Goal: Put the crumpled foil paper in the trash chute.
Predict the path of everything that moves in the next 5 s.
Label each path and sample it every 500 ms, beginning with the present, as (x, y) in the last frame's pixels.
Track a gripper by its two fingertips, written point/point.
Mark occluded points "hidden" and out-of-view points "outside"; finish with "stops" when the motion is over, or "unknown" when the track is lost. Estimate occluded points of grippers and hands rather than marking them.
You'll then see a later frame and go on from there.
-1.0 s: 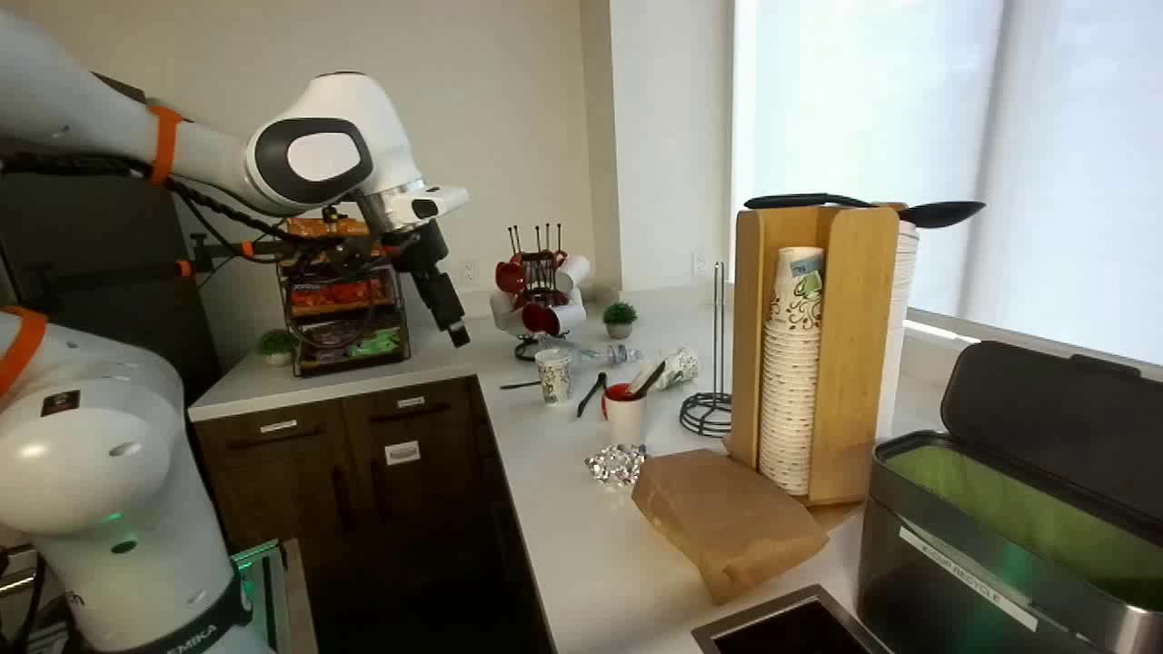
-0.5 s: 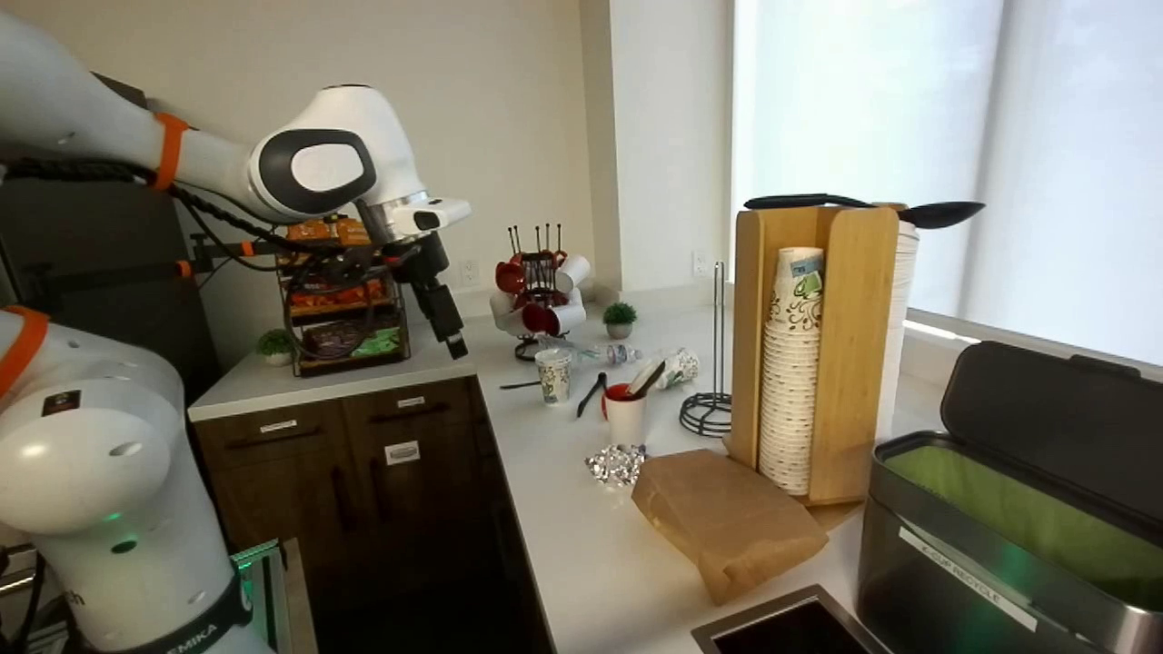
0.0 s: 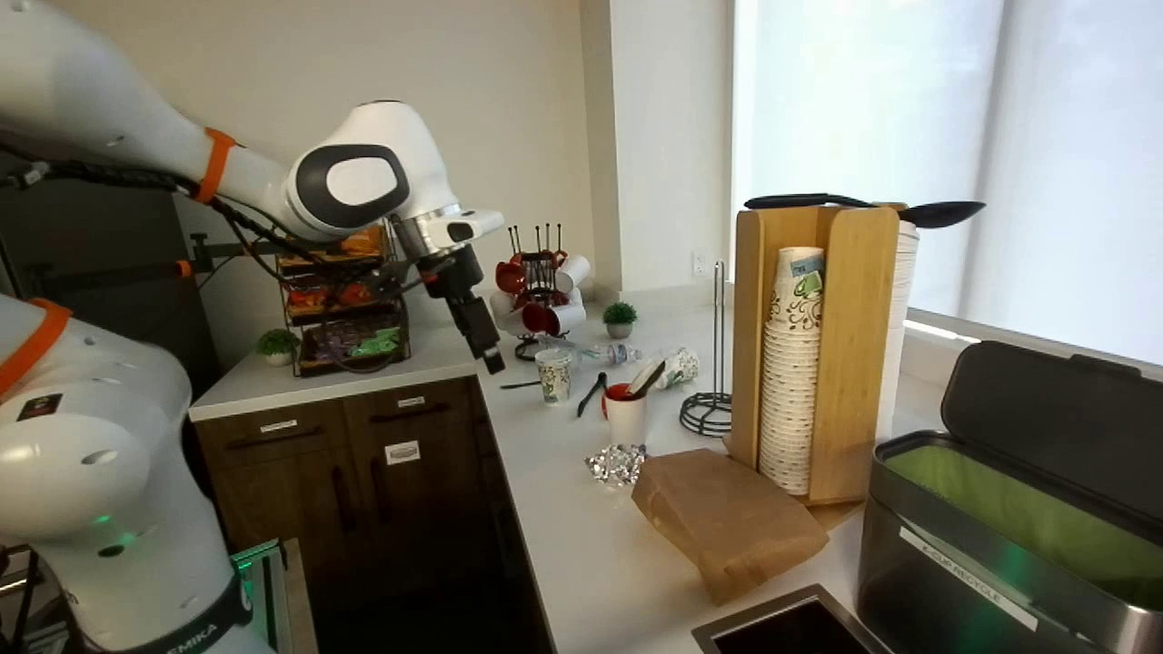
gripper: (498, 371)/(483, 358) (577, 432)/(540, 426) (585, 427)/(547, 420) (615, 419)/(574, 420) (628, 436)/(587, 436) (638, 443)/(594, 449) (654, 439)/(610, 449) (652, 441)/(609, 451) (636, 432)/(592, 440) (642, 444)/(598, 451) (638, 457)/(594, 461)

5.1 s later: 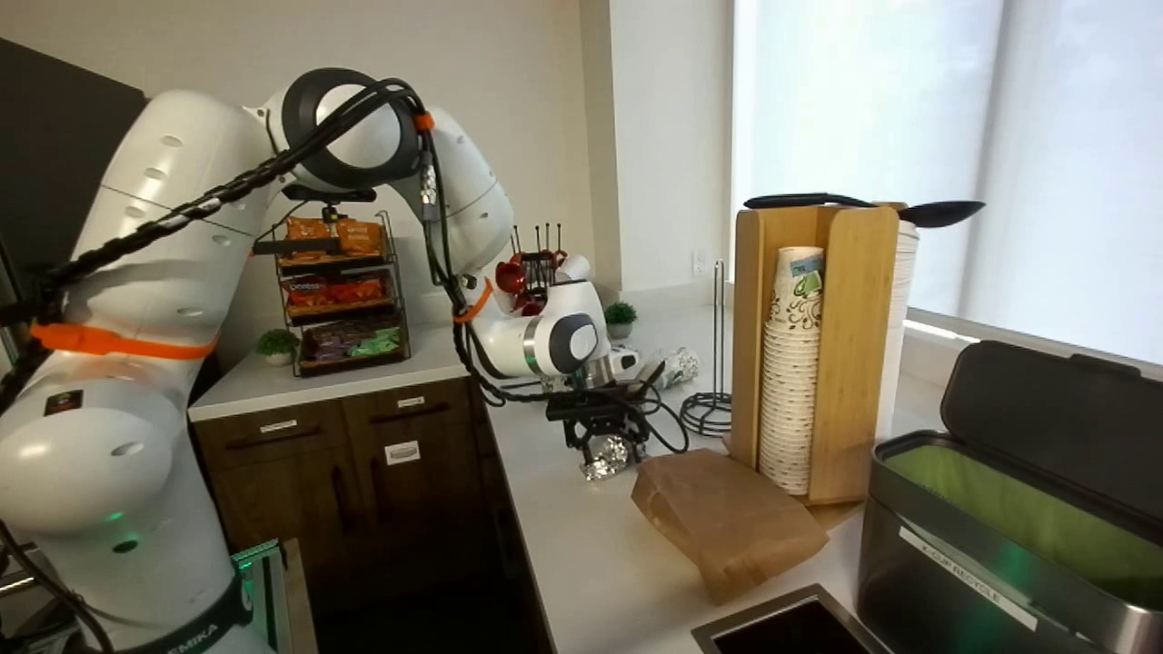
crumpled foil paper: (609, 458) (610, 460) (599, 450) (576, 453) (549, 467) (544, 469) (567, 519) (585, 596) (596, 650) hidden hidden
gripper: (637, 459)/(592, 463) (630, 475)/(602, 476) (617, 472)/(612, 472) (594, 461)/(590, 461) (581, 480)/(576, 479) (578, 487)/(574, 487) (605, 528)/(600, 527) outside outside outside outside

